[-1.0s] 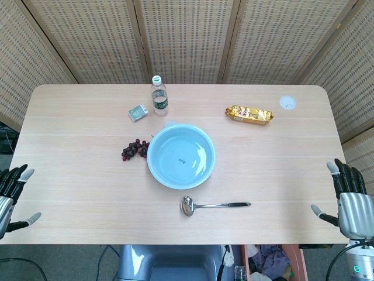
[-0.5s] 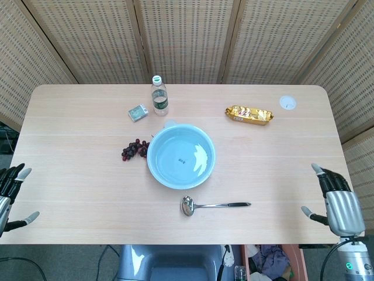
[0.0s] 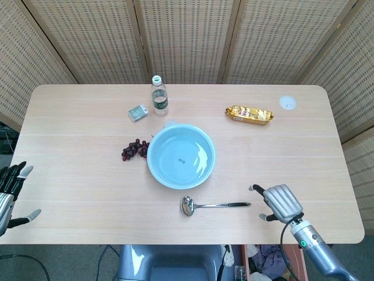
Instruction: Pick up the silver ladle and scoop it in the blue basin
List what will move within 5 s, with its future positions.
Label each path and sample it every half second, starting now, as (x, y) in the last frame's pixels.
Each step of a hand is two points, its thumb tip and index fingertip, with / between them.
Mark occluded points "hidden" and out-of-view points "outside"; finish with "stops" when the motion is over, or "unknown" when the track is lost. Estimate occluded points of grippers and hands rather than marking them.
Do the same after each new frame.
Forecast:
silver ladle: (213, 205) (213, 205) (213, 205) (213, 205) (213, 206) (214, 206) (215, 207) (221, 205) (222, 205) (220, 192) (201, 165)
left robot hand: (40, 210)/(33, 167) (40, 208)/(32, 164) (40, 207)/(32, 163) (41, 207)/(33, 164) (42, 207)/(34, 164) (42, 207)/(34, 164) (42, 207)/(34, 164) (43, 207)/(35, 164) (43, 207)/(36, 163) (44, 205)/(37, 161) (45, 202)/(39, 159)
right robot hand: (260, 215)/(250, 189) (238, 212)/(231, 196) (234, 212)/(226, 196) (233, 214)/(227, 198) (233, 213)/(228, 199) (234, 210)/(230, 200) (237, 208)/(234, 200) (243, 208)/(241, 200) (247, 207)/(245, 199) (246, 194)/(244, 186) (227, 167)/(226, 160)

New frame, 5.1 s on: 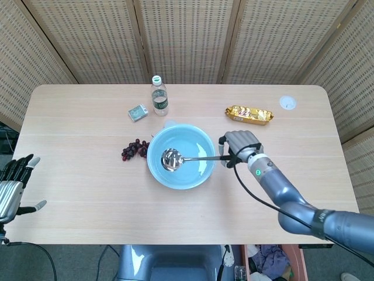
silver ladle: (197, 159) (195, 156) (206, 143) (206, 136) (203, 143) (202, 152) (202, 159) (201, 158) (198, 154) (199, 148) (203, 148)
right robot hand: (223, 162)/(221, 154) (214, 159)/(211, 152) (221, 145)/(219, 138) (220, 137)/(217, 131) (216, 144)/(212, 137) (214, 151)/(211, 145) (216, 158)/(212, 151) (216, 159)/(214, 152) (216, 156)/(214, 149) (217, 151)/(216, 144) (220, 150)/(219, 143)

